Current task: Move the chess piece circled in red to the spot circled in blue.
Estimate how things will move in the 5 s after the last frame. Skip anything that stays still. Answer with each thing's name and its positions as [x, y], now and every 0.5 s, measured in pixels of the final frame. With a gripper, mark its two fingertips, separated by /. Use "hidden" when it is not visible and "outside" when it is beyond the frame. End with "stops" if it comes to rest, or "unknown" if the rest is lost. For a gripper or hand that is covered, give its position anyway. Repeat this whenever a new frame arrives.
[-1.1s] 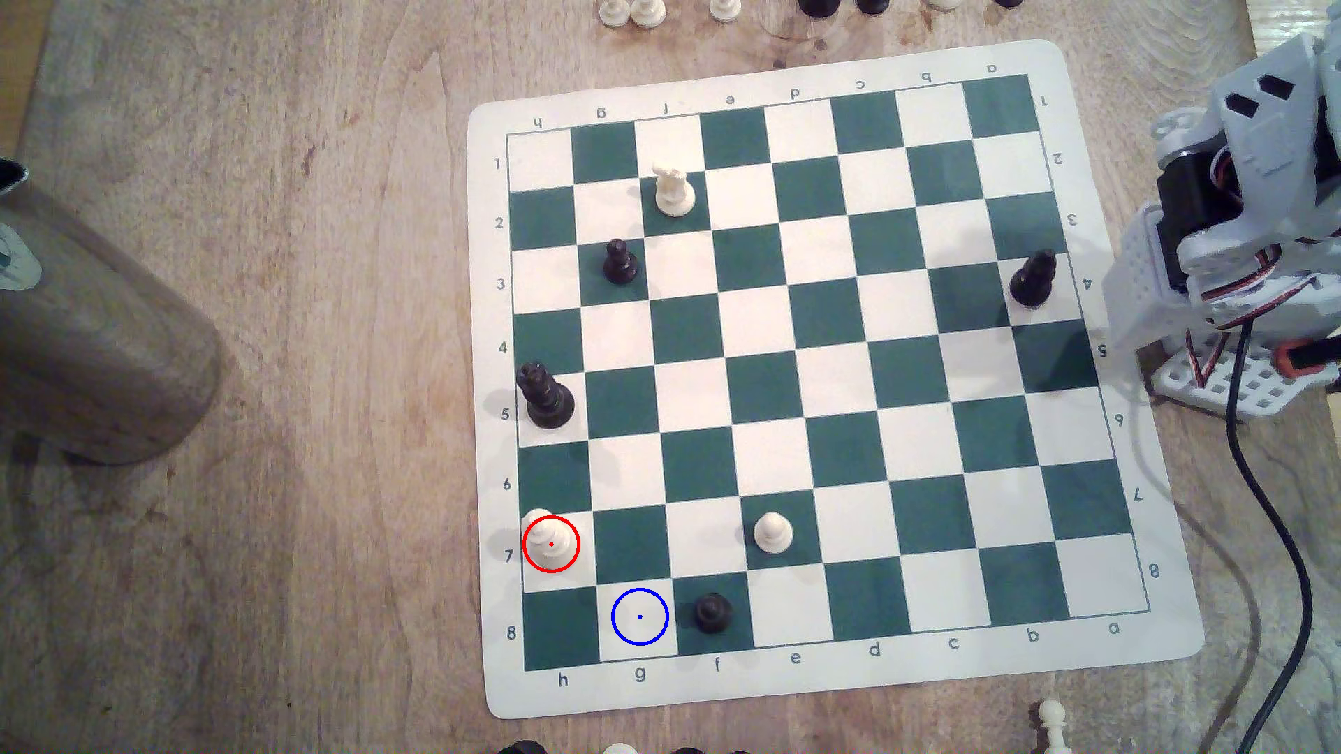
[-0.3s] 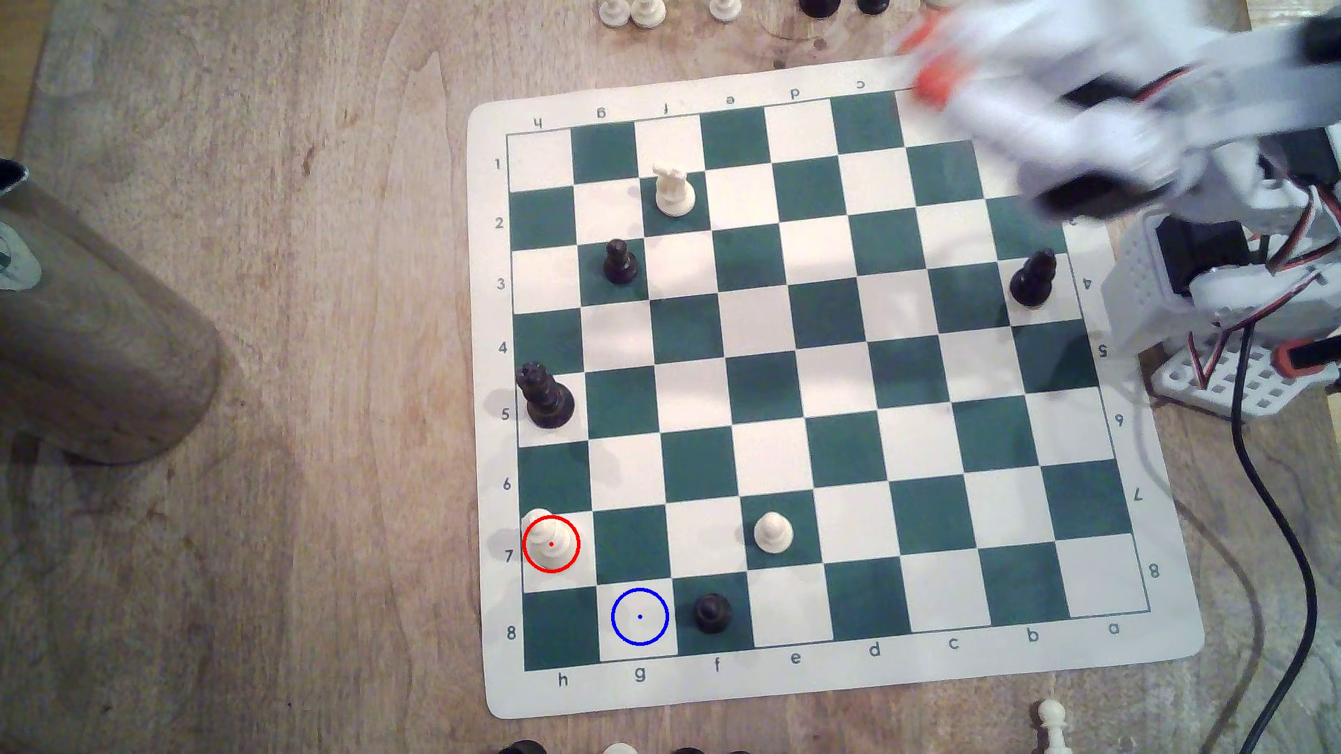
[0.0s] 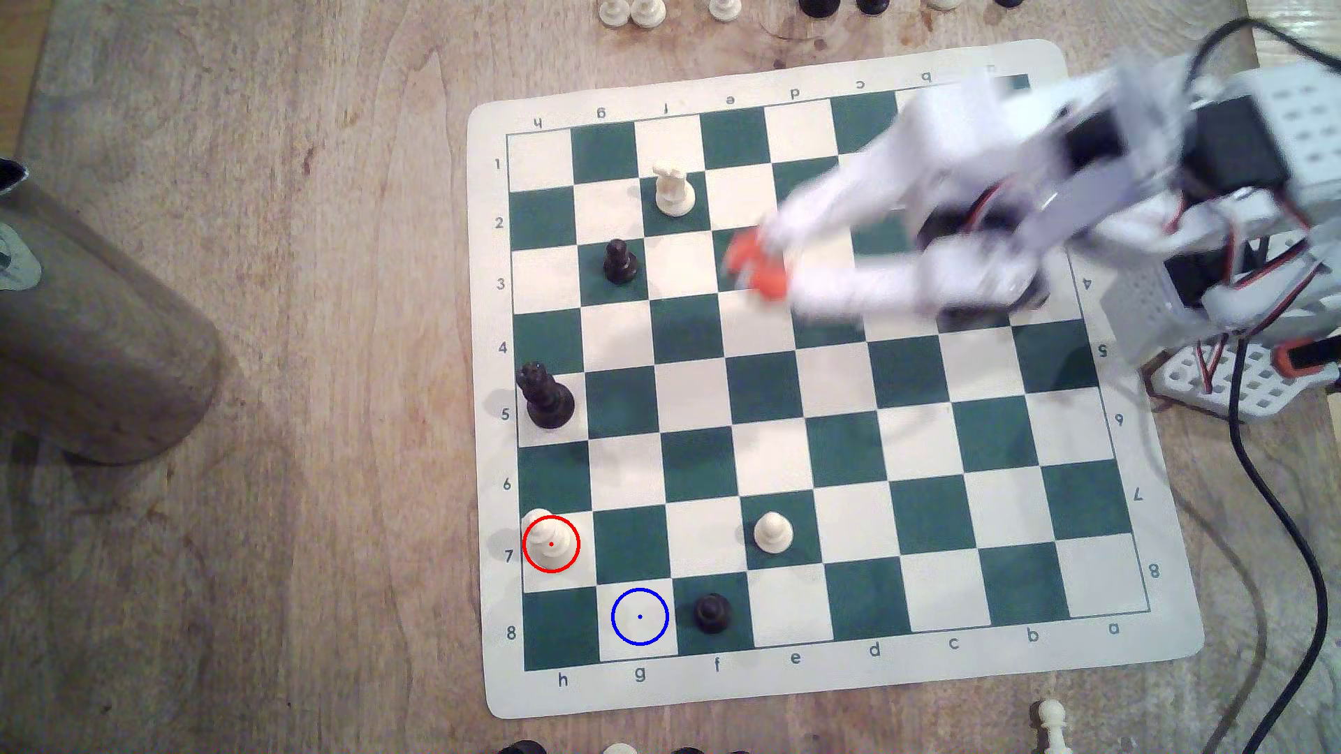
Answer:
white chess piece: [547, 536] [547, 536] [547, 536] [547, 536] [547, 536] [547, 536] [548, 536] [576, 560] [622, 600] [632, 611] [633, 616]
gripper: [728, 271]/[728, 272] [678, 402]/[680, 406] [612, 459]/[624, 497] [578, 498]/[592, 540] [545, 509]/[558, 550] [518, 512]/[529, 551] [519, 526]/[528, 556] [518, 525]/[523, 543] [564, 592]/[573, 612] [593, 621]/[601, 640] [598, 613]/[606, 631]

